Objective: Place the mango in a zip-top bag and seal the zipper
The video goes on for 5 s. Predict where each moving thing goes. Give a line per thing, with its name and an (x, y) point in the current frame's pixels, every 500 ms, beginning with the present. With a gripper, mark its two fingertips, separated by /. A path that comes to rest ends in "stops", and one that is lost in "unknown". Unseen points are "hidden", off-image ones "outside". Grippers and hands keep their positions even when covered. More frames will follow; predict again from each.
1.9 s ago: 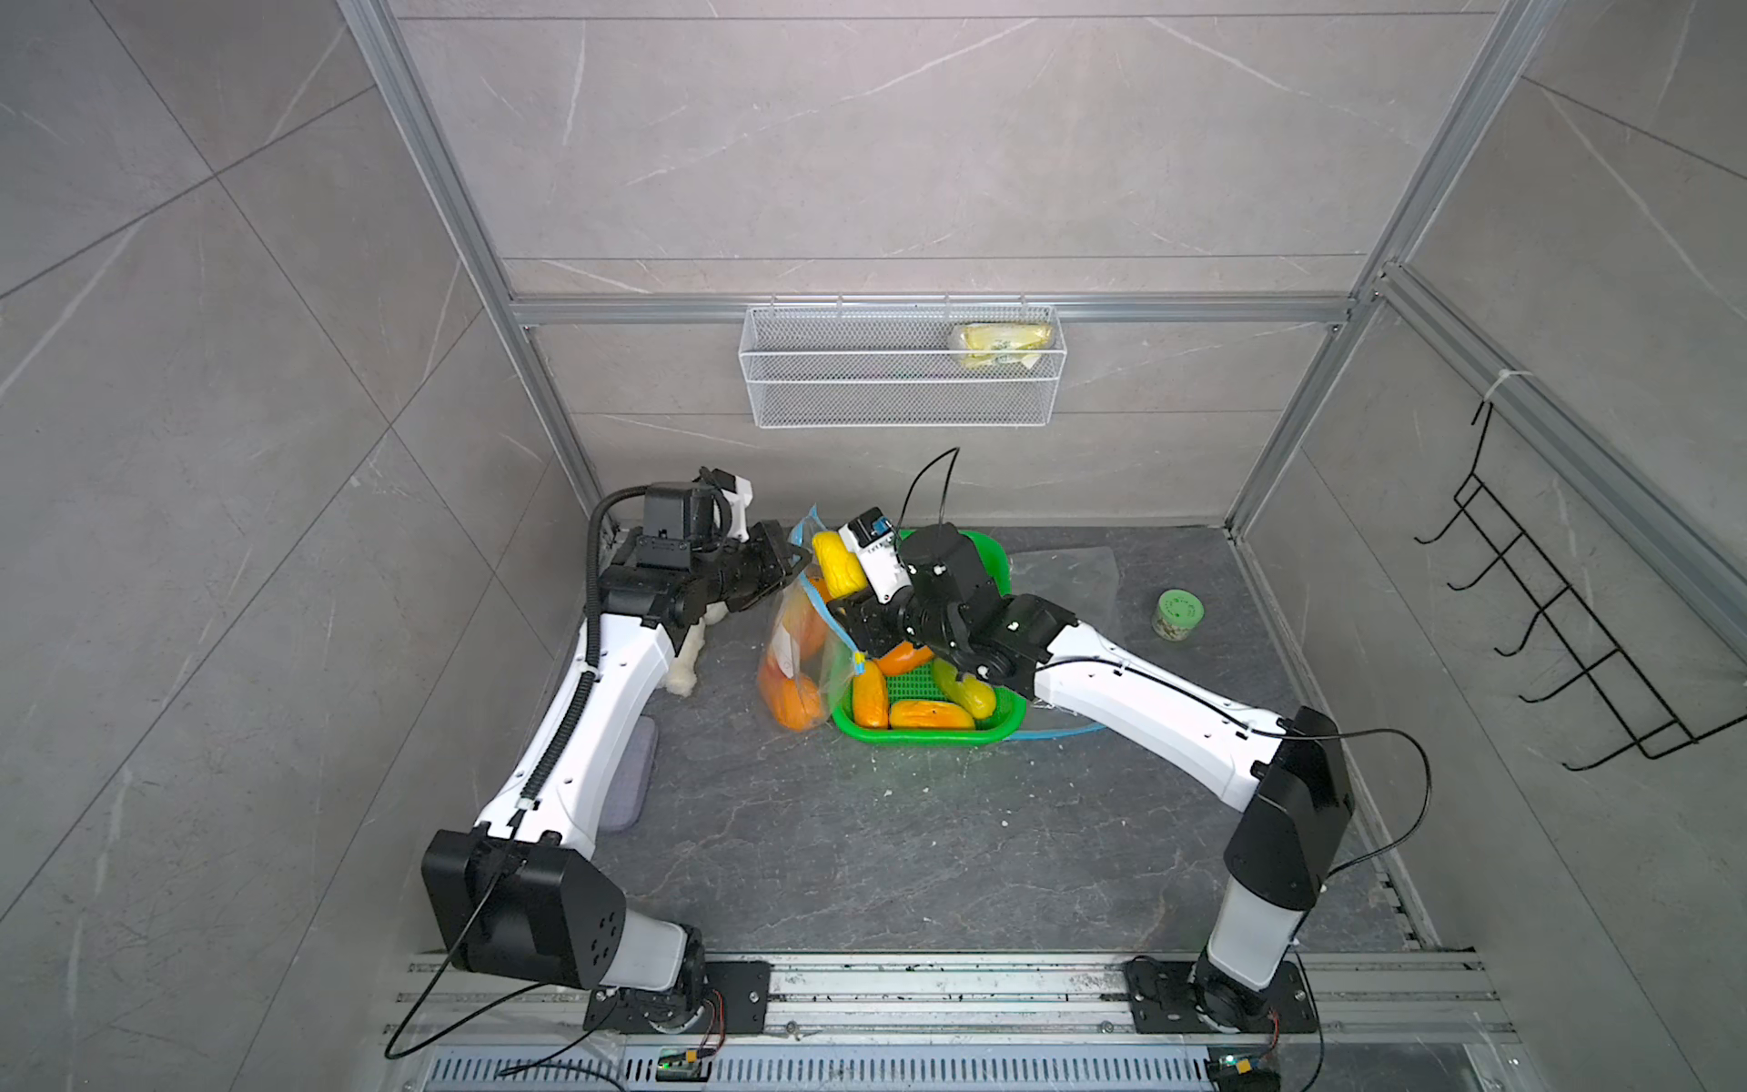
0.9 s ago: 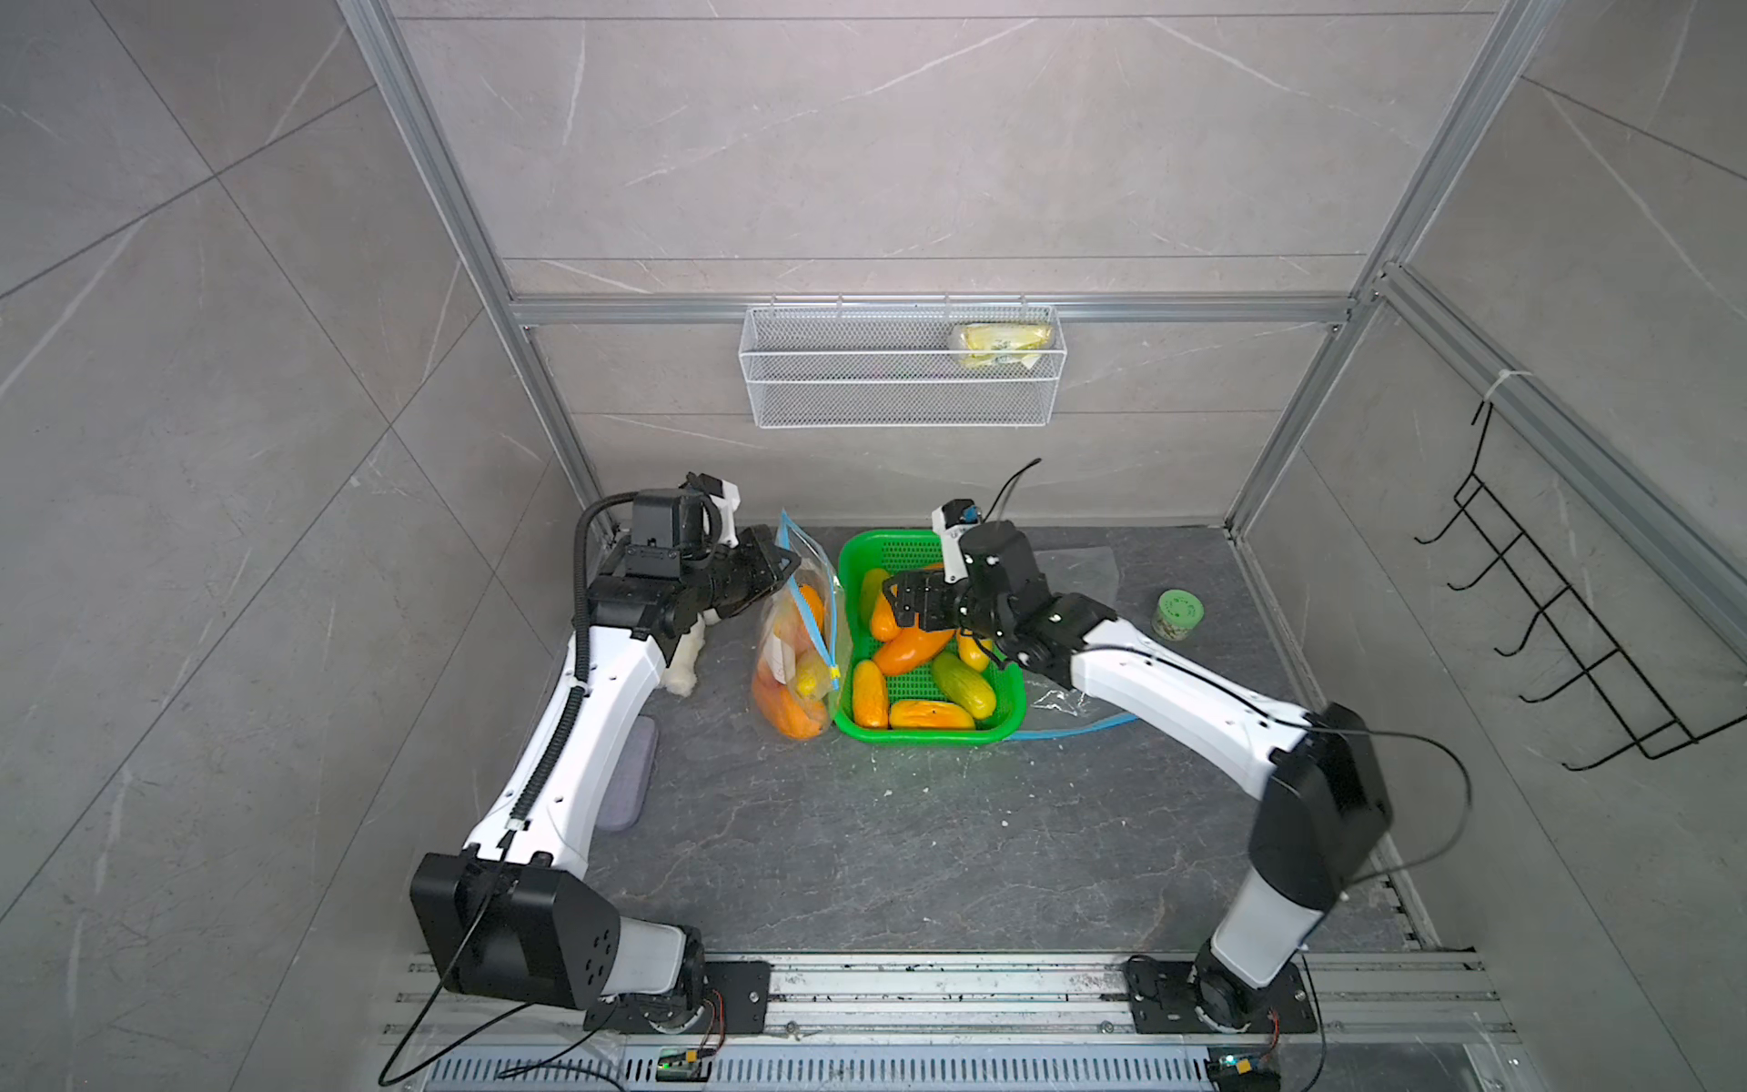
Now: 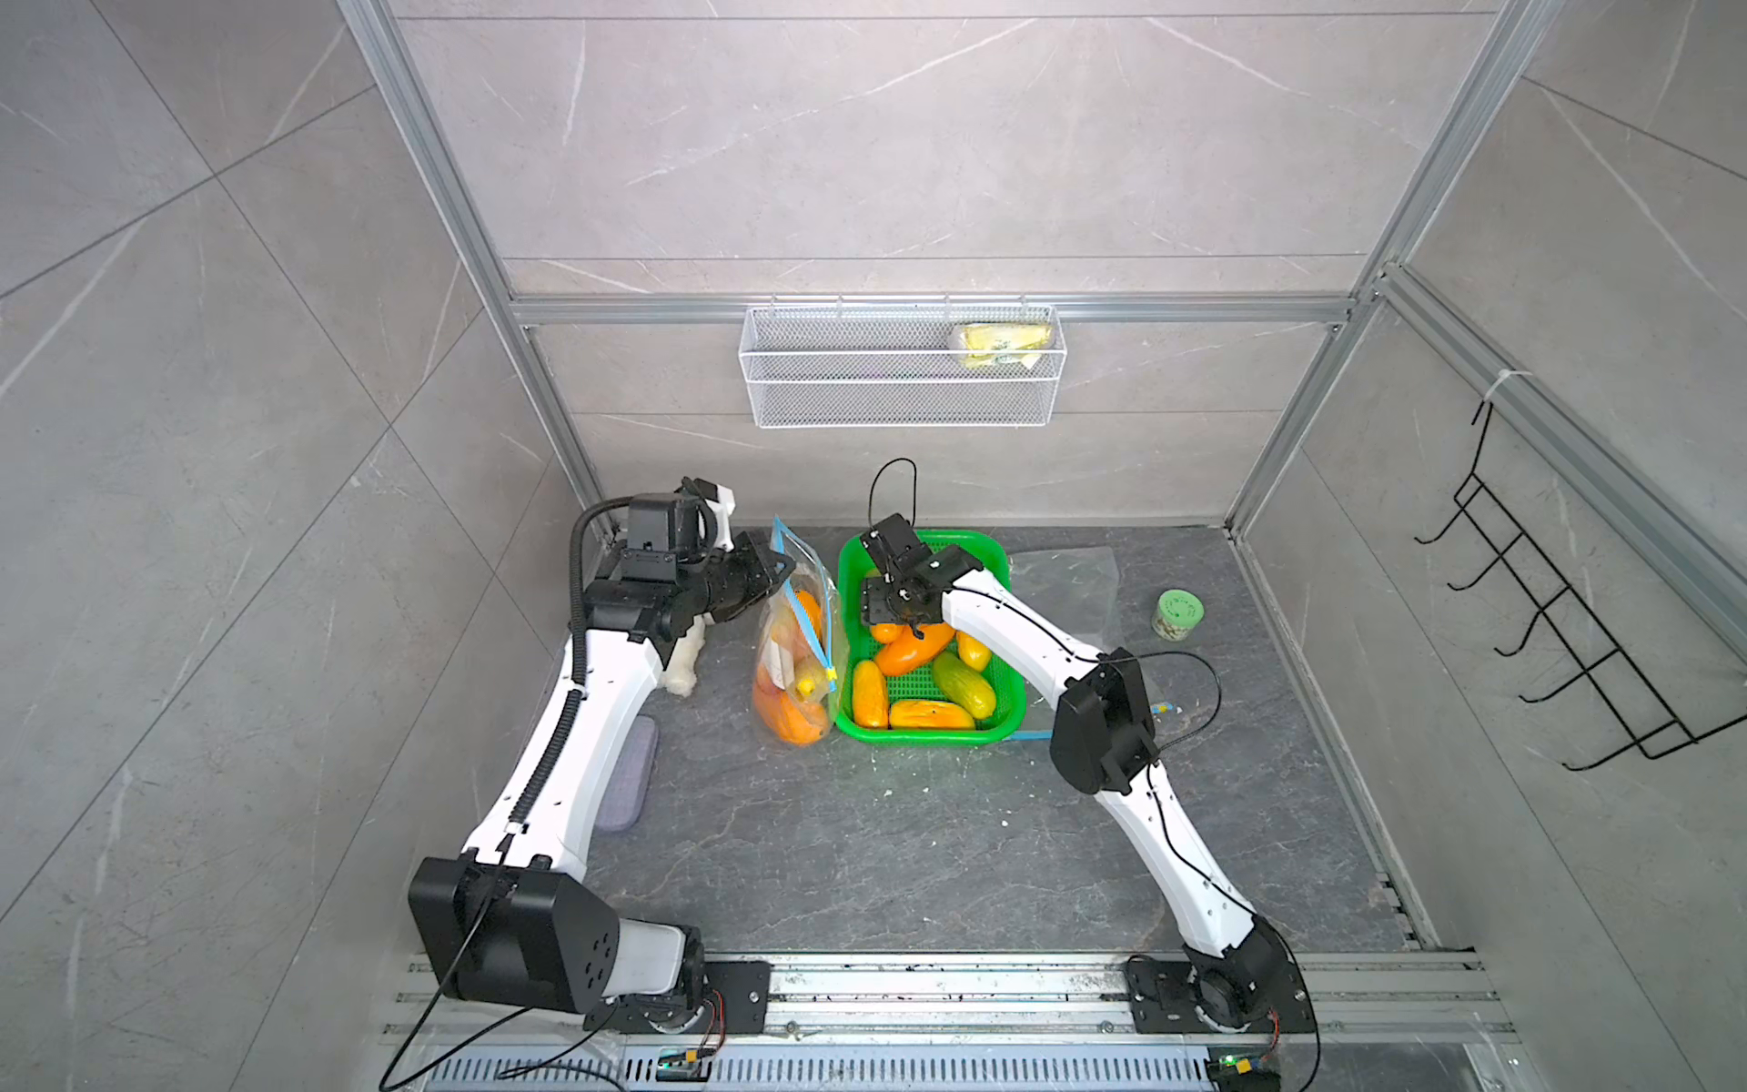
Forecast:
long yellow-orange mango: (884, 620) (895, 622) (838, 573) (819, 565) (810, 638) (802, 658) stops
golden yellow mango: (972, 644) (972, 644) hidden hidden hidden (972, 644) (972, 644) (971, 642) (964, 639) (883, 601) (807, 568)
robot's right gripper: (869, 606)/(913, 605) (881, 615)/(905, 615) (839, 545)/(854, 536) (807, 568)/(826, 558) (798, 580)/(841, 558) (896, 565)/(950, 551) (949, 630)/(987, 625) (948, 627)/(985, 621) (951, 640)/(979, 636) (825, 565)/(849, 551) (795, 586)/(820, 573)

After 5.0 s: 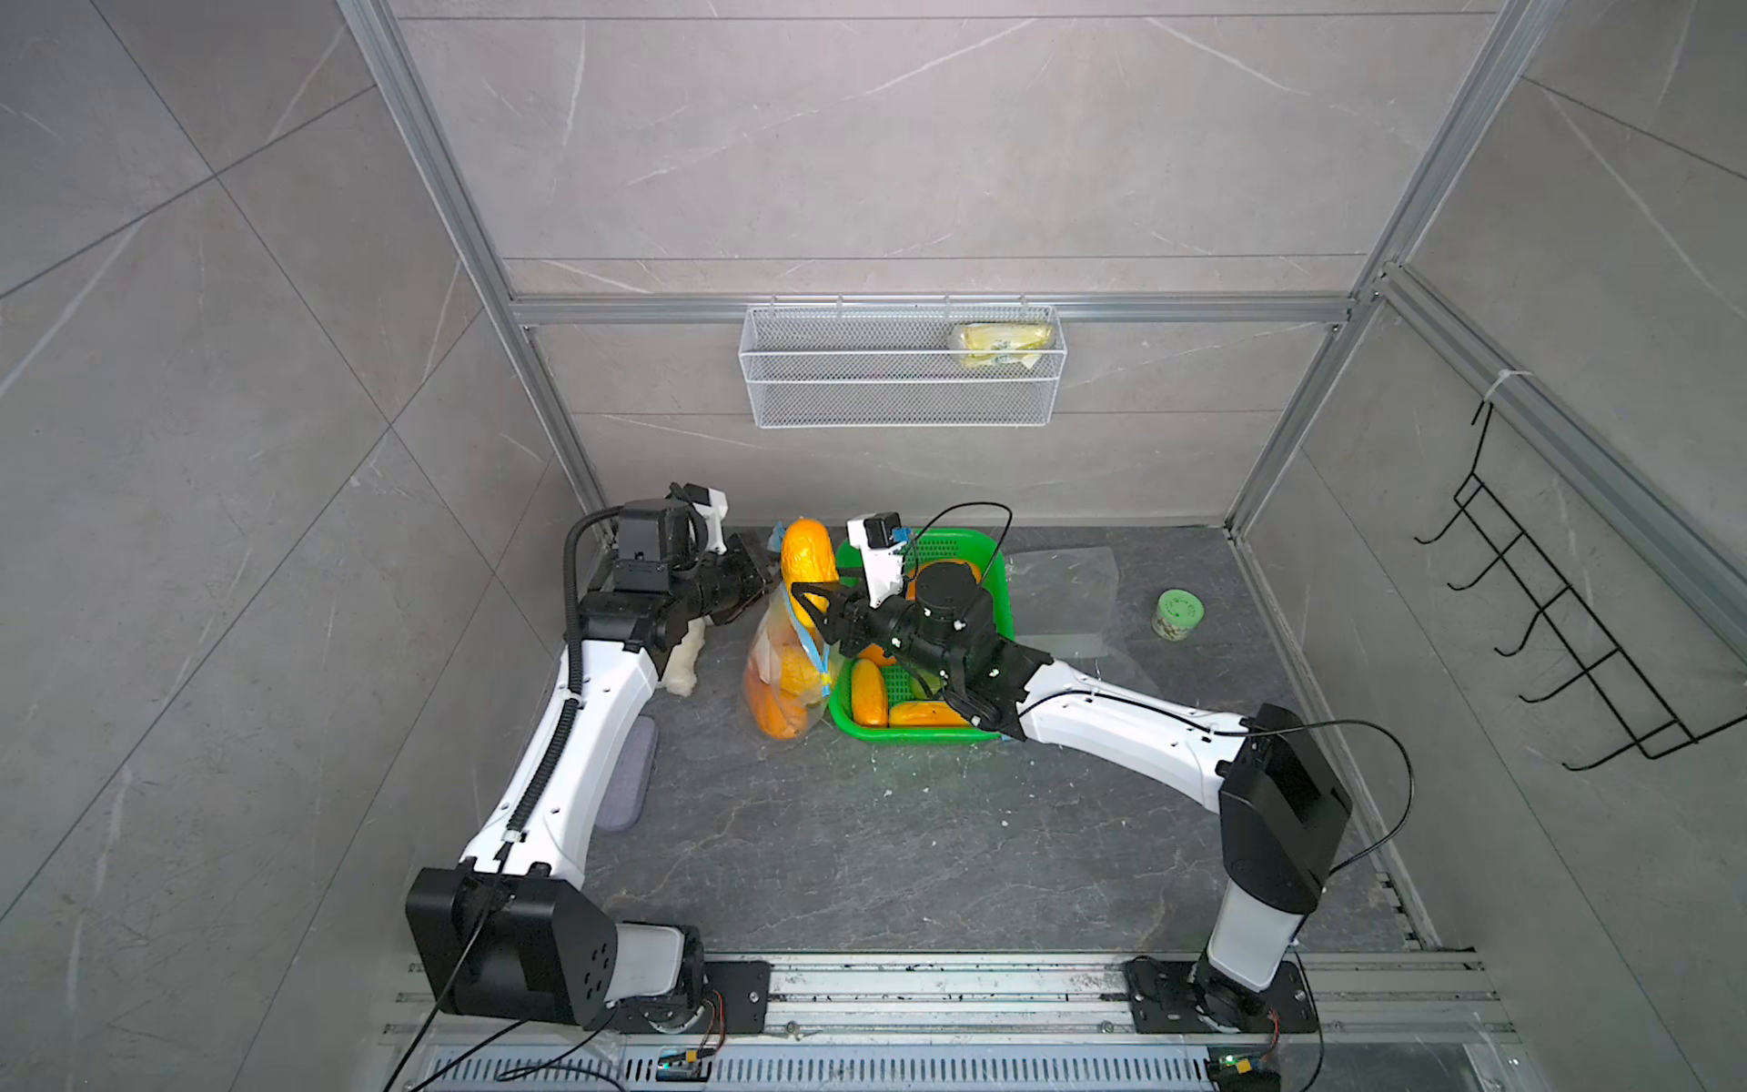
clear zip-top bag with blue zipper: (789, 642) (787, 640) (785, 638) (786, 639) (790, 638) (791, 632) (798, 628) (804, 646) (805, 657) (814, 633) (893, 638)
small yellow mango: (808, 682) (806, 684) (804, 685) (803, 685) (806, 682) (812, 676) (816, 674) (819, 694) (819, 704) (823, 675) (873, 692)
long yellow-orange mango: (797, 666) (793, 670) (792, 669) (789, 657) (790, 641) (798, 630) (805, 624) (815, 648) (818, 661) (811, 633) (881, 646)
golden yellow mango: (808, 565) (794, 604) (786, 621) (798, 620) (815, 621) (824, 619) (832, 619) (833, 630) (830, 633) (840, 609) (930, 622)
red-orange mango: (778, 710) (774, 708) (771, 705) (763, 699) (754, 690) (748, 677) (747, 671) (769, 716) (787, 747) (790, 708) (827, 703)
robot's left gripper: (791, 564)/(791, 564) (785, 562)/(786, 562) (778, 555)/(779, 555) (777, 565)/(789, 552) (760, 580)/(790, 564) (807, 684)/(848, 698) (804, 647)/(842, 661) (815, 644)/(815, 644) (820, 624)/(820, 624) (813, 537)/(813, 537) (872, 583)/(872, 583)
robot's right gripper: (794, 587)/(819, 574) (791, 598)/(836, 573) (812, 617)/(859, 586) (807, 664)/(842, 641) (803, 659)/(835, 641) (813, 633)/(834, 625) (870, 616)/(891, 608) (906, 632)/(934, 609) (880, 645)/(888, 587) (890, 641)/(900, 580) (929, 630)/(942, 566)

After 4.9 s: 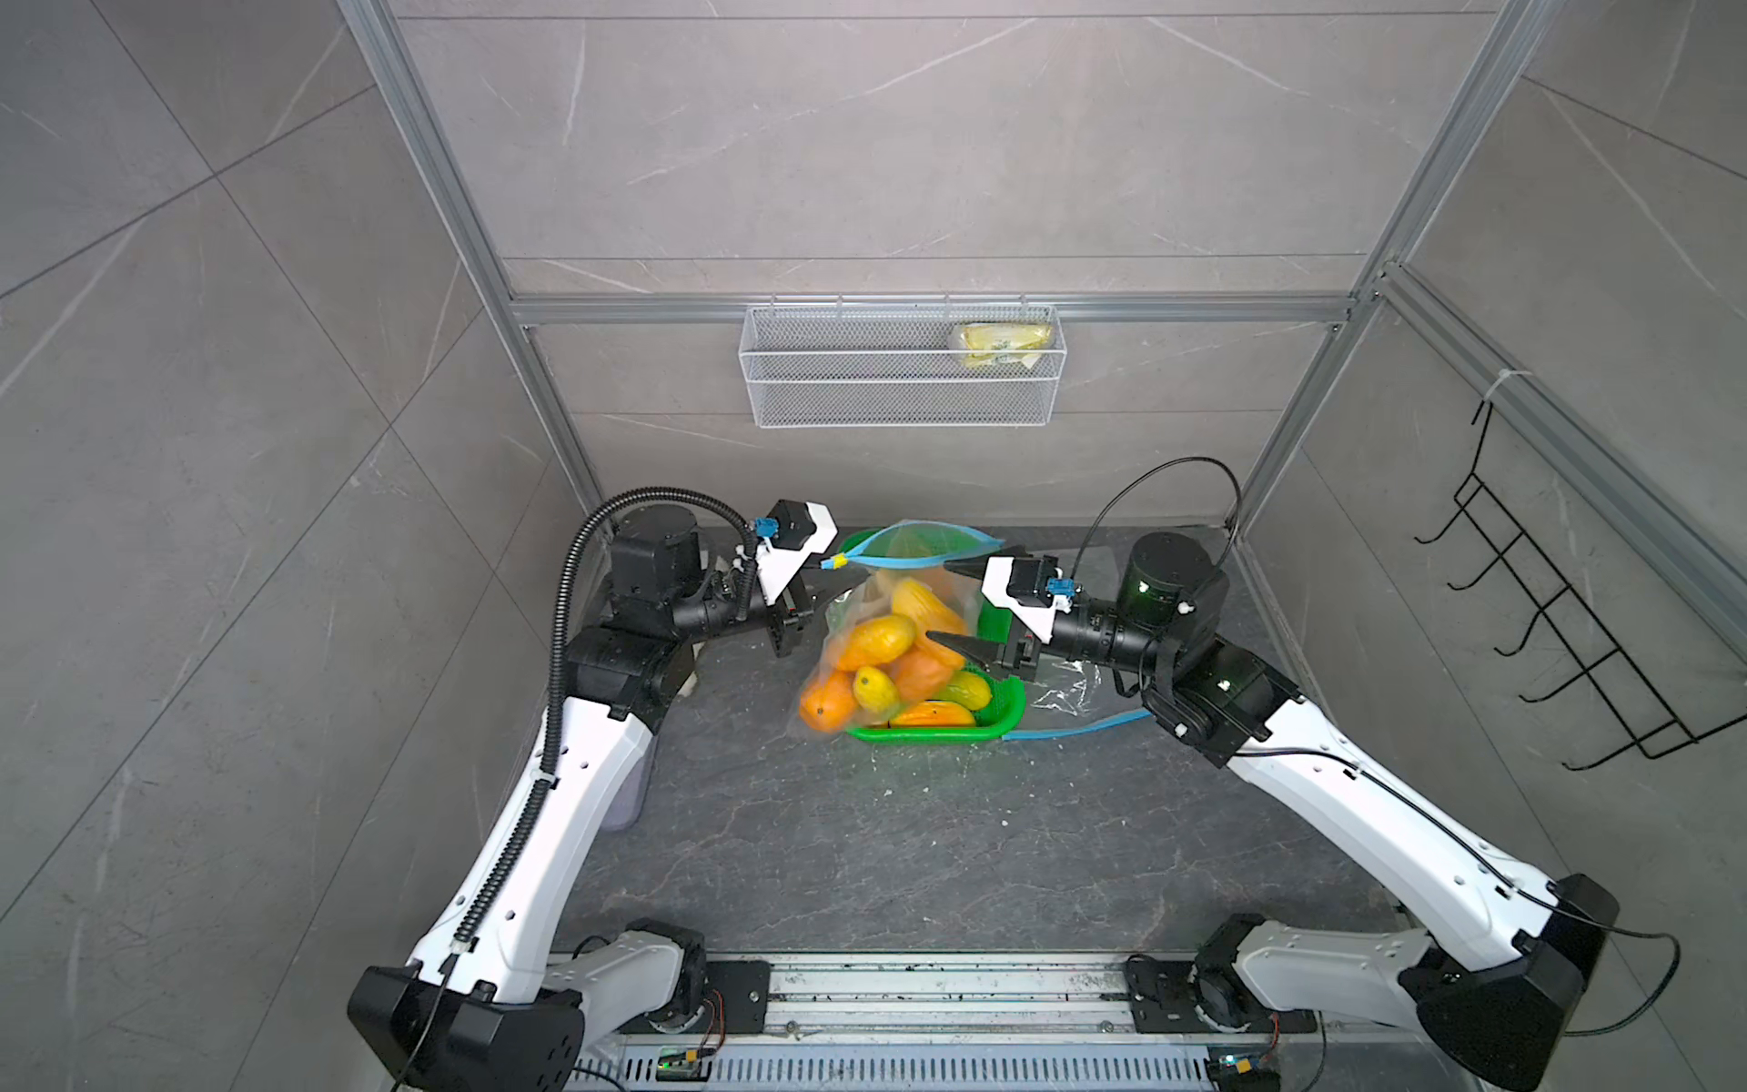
clear zip-top bag with blue zipper: (893, 633) (895, 655) (909, 657) (923, 658) (923, 656) (923, 655) (922, 655) (915, 649) (902, 629) (879, 588) (822, 538)
small yellow mango: (873, 688) (873, 707) (879, 708) (884, 710) (883, 707) (882, 704) (882, 704) (880, 700) (874, 686) (840, 649) (762, 599)
long yellow-orange mango: (879, 642) (890, 663) (901, 673) (912, 682) (912, 681) (912, 680) (912, 680) (910, 674) (902, 657) (866, 619) (790, 570)
golden yellow mango: (925, 612) (950, 663) (958, 667) (966, 672) (965, 669) (964, 666) (963, 665) (955, 657) (943, 638) (908, 599) (833, 553)
red-orange mango: (827, 702) (827, 707) (837, 699) (846, 691) (846, 688) (847, 685) (849, 681) (847, 676) (841, 667) (806, 630) (736, 583)
robot's left gripper: (865, 575)/(865, 575) (896, 598)/(896, 598) (908, 601)/(908, 601) (904, 603)/(904, 603) (896, 592)/(896, 592) (901, 592)/(901, 592) (901, 592)/(901, 592) (881, 584)/(881, 585) (845, 555)/(845, 555) (824, 530)/(824, 530) (753, 438)/(753, 438)
robot's right gripper: (927, 633)/(943, 568) (909, 626)/(909, 563) (882, 614)/(882, 579) (886, 600)/(886, 586) (924, 593)/(929, 569) (896, 592)/(896, 560) (880, 586)/(879, 573) (905, 573)/(906, 566) (973, 558)/(976, 553) (1001, 543)/(1005, 538) (993, 545)/(1028, 507)

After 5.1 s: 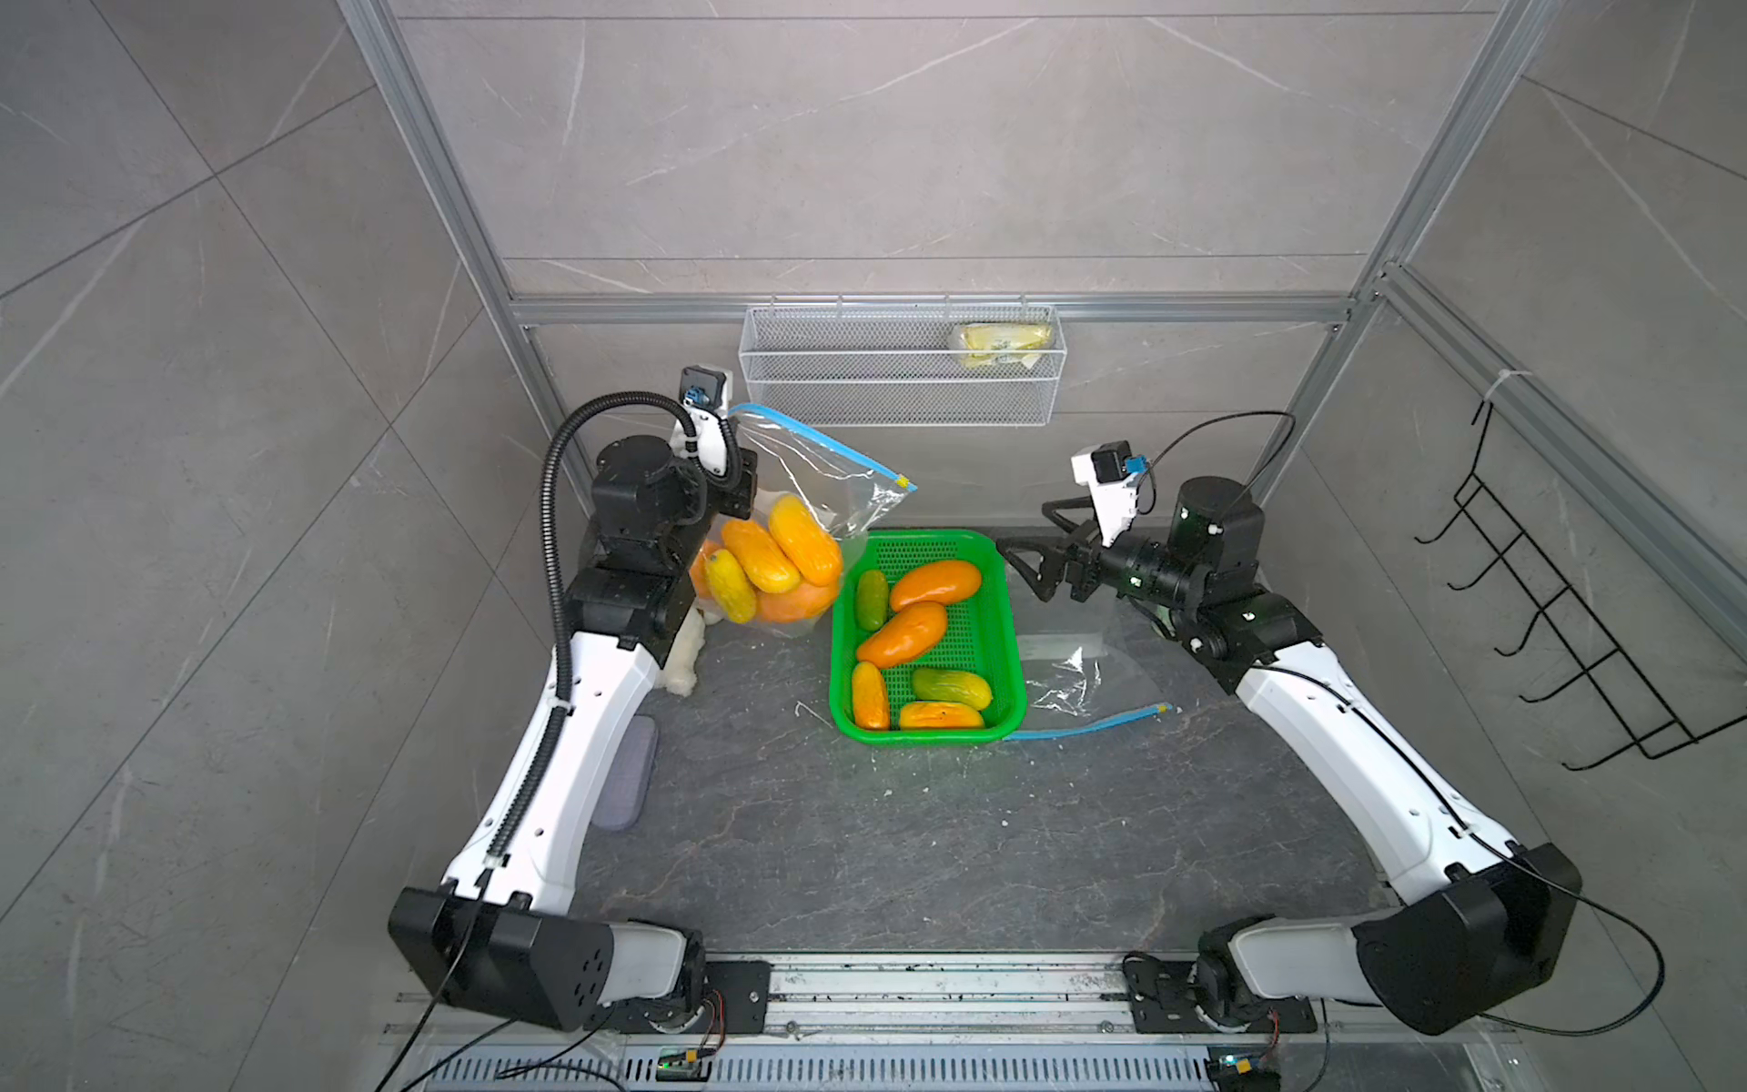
clear zip-top bag with blue zipper: (797, 524) (770, 507) (768, 484) (775, 517) (778, 556) (789, 590) (794, 605) stops
clear zip-top bag with blue zipper: (1065, 644) (1065, 644) (1065, 644) (1065, 644) (1065, 644) (1063, 636) (1062, 631) (1068, 618) (1092, 581) (1091, 575) (1095, 563)
small yellow mango: (729, 584) (731, 562) (739, 543) (757, 576) (779, 608) (794, 632) (799, 643) stops
long yellow-orange mango: (759, 557) (756, 535) (759, 509) (773, 541) (786, 577) (795, 605) (801, 614) hidden (792, 625) stops
golden yellow mango: (803, 541) (782, 517) (783, 484) (794, 512) (800, 545) (807, 571) (812, 581) stops
red-orange mango: (710, 571) hidden hidden hidden (747, 615) (755, 642) stops
robot's left gripper: (733, 424)/(733, 424) (728, 432)/(728, 432) (721, 406)/(721, 406) (734, 433)/(734, 433) (734, 516)/(753, 510) (708, 565)/(772, 541) (780, 599)/(845, 596) (889, 572)/(948, 604) (1027, 597)/(1069, 652) (1042, 599)/(1073, 634) (1062, 603)/(1068, 610)
robot's right gripper: (998, 543)/(1041, 509) (1021, 583)/(1077, 579) (1048, 638)/(1110, 648) (1047, 696)/(1092, 719) (1058, 705)/(1094, 733) (1072, 699)/(1091, 719) (1083, 699)/(1094, 711) (1105, 672)/(1106, 673) (1102, 598)/(1103, 599) (1088, 600)/(1089, 601) (1083, 590)/(1085, 591)

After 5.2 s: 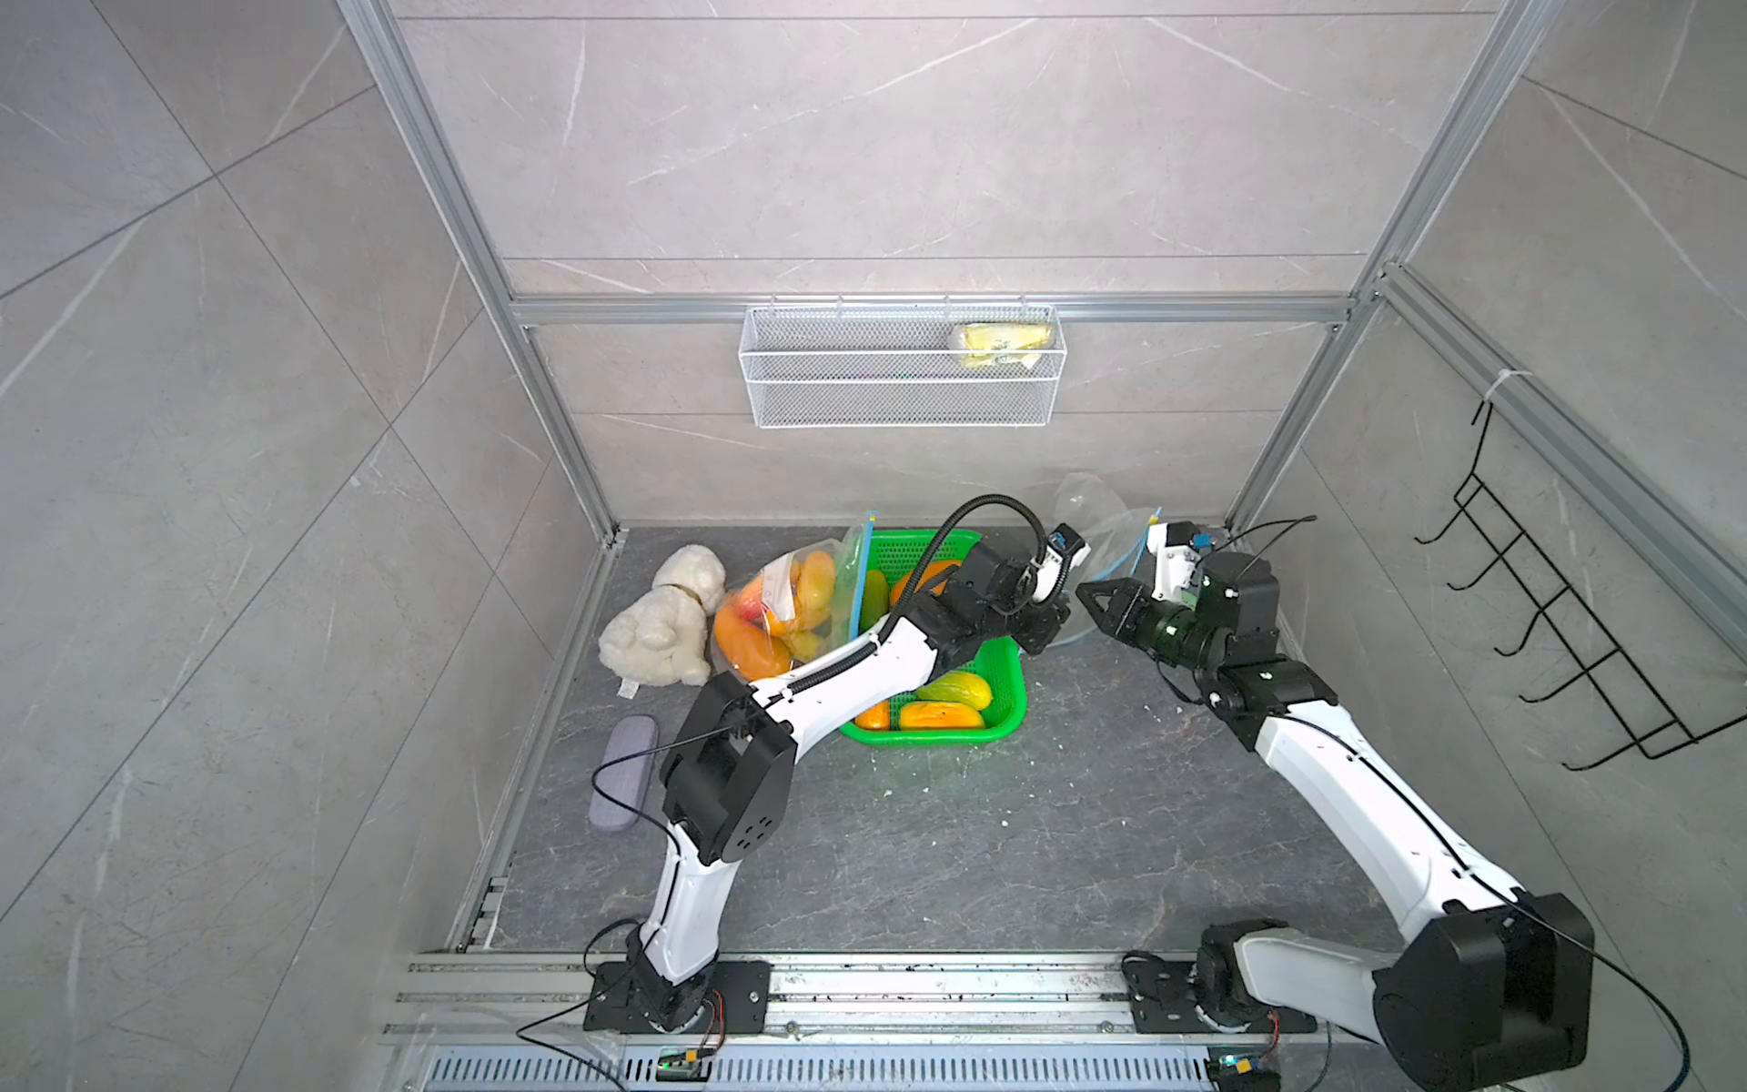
clear zip-top bag with blue zipper: (792, 606) (792, 606) (792, 607) (794, 609) (803, 611) (835, 621) stops
clear zip-top bag with blue zipper: (1097, 557) (1024, 546) (928, 515) (926, 532) (918, 530) (911, 539) (917, 558) (940, 563) stops
green plastic basket: (928, 636) (928, 636) (934, 637) (947, 639) (961, 635) (1025, 622) (1067, 620) stops
long yellow-orange mango: (792, 625) hidden hidden hidden hidden (839, 635) (857, 647) hidden hidden hidden hidden
golden yellow mango: (813, 584) hidden hidden hidden hidden (867, 618) (873, 620) hidden hidden hidden hidden
small orange mango: (868, 693) (868, 693) (877, 697) (890, 699) (902, 692) (962, 667) (1005, 661) stops
green-yellow mango: (950, 688) (950, 688) (956, 687) (969, 685) (978, 682) (1029, 671) (1073, 669) stops
slim orange mango: (939, 715) (939, 715) (946, 715) (964, 715) (973, 712) (1024, 697) (1070, 693) stops
large orange mango: hidden (901, 636) (906, 637) (914, 639) (930, 635) (1004, 618) (1048, 614) (1048, 614) hidden hidden (1048, 614)
large orange mango: (936, 584) (936, 584) (937, 584) (942, 584) (958, 582) (1035, 575) (1081, 573) stops
small green mango: (873, 598) (873, 603) (875, 607) (879, 609) (895, 603) (971, 580) (1016, 576) stops
robot's left gripper: (1063, 599)/(1063, 599) (923, 506)/(923, 506) (859, 525)/(859, 525) (833, 512)/(833, 512) (827, 529)/(828, 529) (829, 528)/(829, 528) (858, 559)/(859, 559) (905, 604)/(905, 604) (889, 580)/(889, 580) (880, 592)/(880, 592) (884, 598)/(884, 598)
robot's right gripper: (1077, 588)/(1084, 592) (1005, 642)/(1025, 641) (983, 675)/(1018, 672) (1007, 650)/(1049, 647) (1031, 649)/(1046, 649) (1108, 656)/(1119, 657) (1125, 628)/(1162, 633) (946, 635)/(989, 635) (987, 622)/(989, 622) (950, 640)/(975, 639) (1000, 645)/(1040, 651)

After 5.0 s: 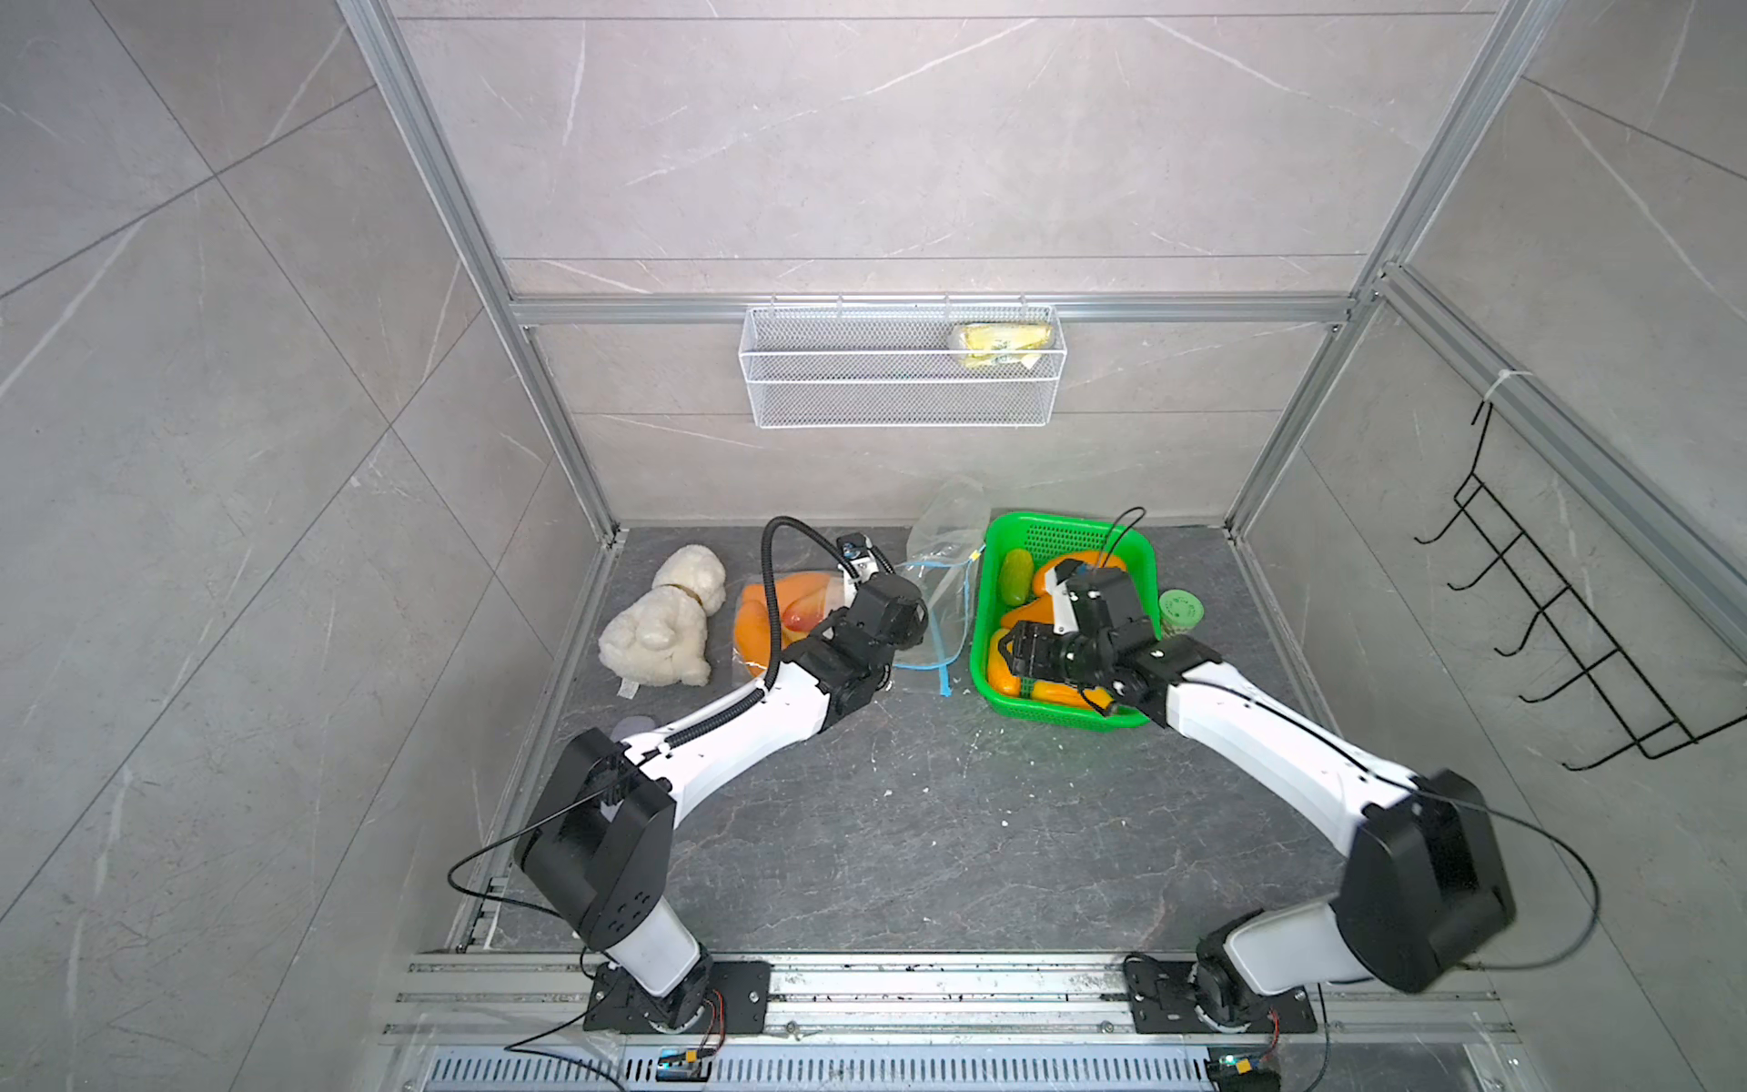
small orange mango: (1005, 661) (1005, 662) (1005, 637) (990, 597) (954, 594) (923, 591) stops
green-yellow mango: (1073, 669) (1073, 669) (1072, 670) (1070, 672) (1070, 672) (1070, 672) (1063, 666) (1045, 651) (1024, 620) (996, 568) (950, 527)
robot's left gripper: (884, 598)/(884, 598) (887, 595)/(887, 595) (889, 587)/(889, 587) (909, 572)/(909, 572) (910, 573)/(910, 573) (899, 565)/(899, 565) (892, 559)/(892, 559) (886, 565)/(886, 565) (886, 566)/(886, 566) (895, 565)/(895, 565) (902, 558)/(902, 558)
robot's right gripper: (1000, 645)/(1040, 651) (987, 644)/(1027, 648) (1003, 652)/(1019, 653) (967, 558)/(982, 551) (948, 541)/(969, 534) (963, 559)/(1018, 549) (1047, 640)/(1095, 672) (1047, 616)/(1081, 650) (1046, 616)/(1060, 629) (1050, 525)/(1067, 529) (945, 502)/(969, 491)

